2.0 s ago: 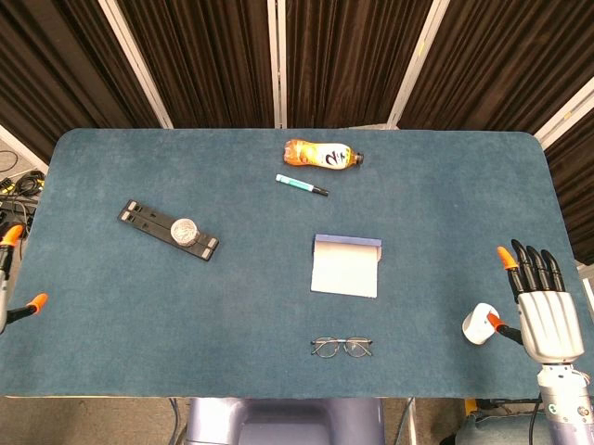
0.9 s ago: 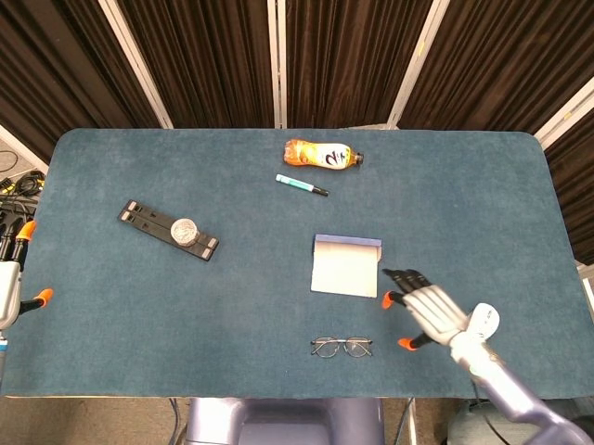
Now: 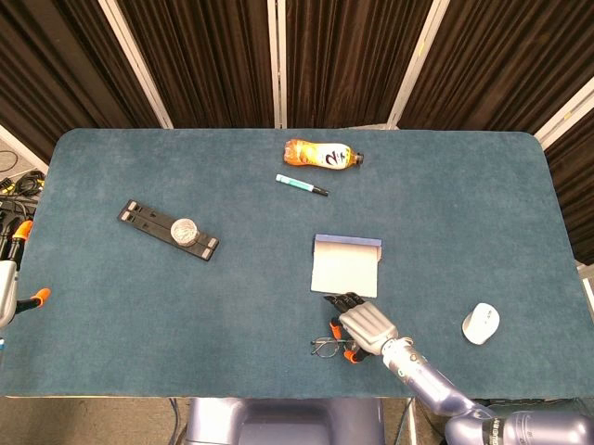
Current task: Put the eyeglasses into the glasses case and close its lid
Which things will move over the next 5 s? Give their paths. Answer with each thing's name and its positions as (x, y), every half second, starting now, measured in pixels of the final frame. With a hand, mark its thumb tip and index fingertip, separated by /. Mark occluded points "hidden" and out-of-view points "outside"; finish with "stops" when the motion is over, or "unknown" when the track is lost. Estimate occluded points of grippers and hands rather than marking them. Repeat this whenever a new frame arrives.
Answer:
thin-framed eyeglasses: (342, 347) (342, 346) (342, 348) (342, 348) (343, 348) (335, 320) (334, 273) (347, 256) (354, 253) stops
left robot hand: (47, 290)/(30, 222) (43, 289)/(23, 221) (44, 289)/(24, 221) (44, 290)/(24, 222) (44, 290)/(24, 222) (42, 288)/(21, 220) (34, 286)/(11, 217) (35, 285)/(12, 216) (37, 286)/(15, 218) (39, 286)/(17, 219) (41, 286)/(20, 219)
right robot hand: (346, 352)/(338, 337) (341, 347)/(335, 335) (341, 346)/(336, 334) (343, 346)/(339, 337) (343, 344)/(343, 340) (335, 319)/(336, 315) (334, 273)/(333, 271) (347, 256)/(347, 252) (353, 253)/(352, 247) (356, 259)/(348, 206) (384, 258)/(377, 206)

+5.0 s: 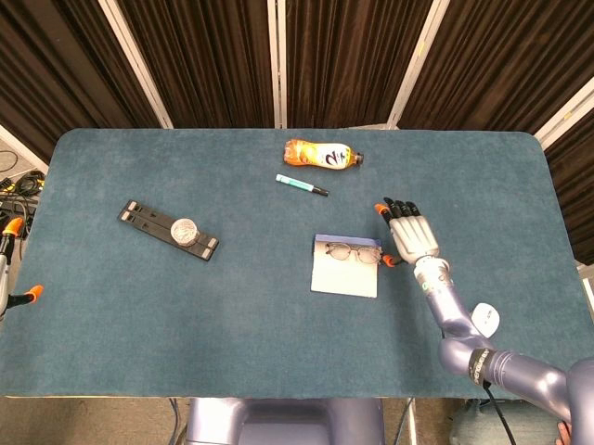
thin-framed eyeglasses: (354, 253) (347, 253) (344, 255) (344, 253) (344, 250) (343, 248) (343, 248) (343, 248) (343, 248) (343, 248) (343, 242)
right robot hand: (384, 258)/(377, 206) (376, 254)/(367, 204) (366, 257)/(354, 204) (349, 261)/(334, 210) (346, 252)/(336, 202) (346, 265)/(331, 212) (357, 297)/(333, 247) (351, 299)/(328, 251) (348, 297)/(326, 252) (347, 297)/(329, 258) (348, 286)/(335, 262)

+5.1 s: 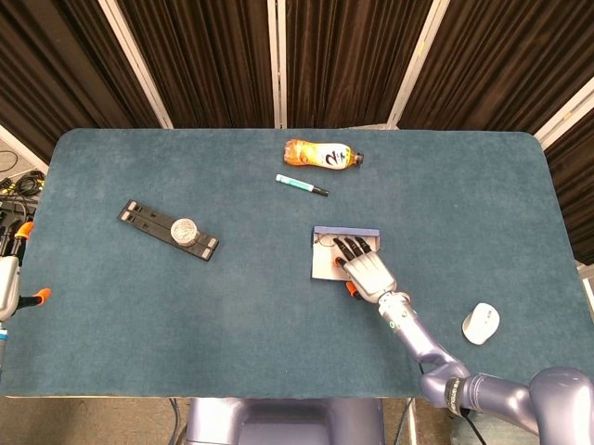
thin-framed eyeglasses: (343, 241) (341, 242) (339, 256) (343, 281) (340, 304) hidden hidden hidden hidden hidden hidden
blue glasses case with white lining: (345, 254) (345, 252) (341, 258) (344, 280) (341, 305) stops
right robot hand: (348, 284)/(336, 263) (347, 276)/(336, 260) (349, 273)/(344, 264) (360, 290)/(355, 282) (354, 309)/(345, 300) (349, 307)/(338, 297) (347, 306)/(315, 268) (355, 310)/(320, 267) (361, 317)/(324, 274) (354, 315)/(326, 283) (355, 314)/(324, 281)

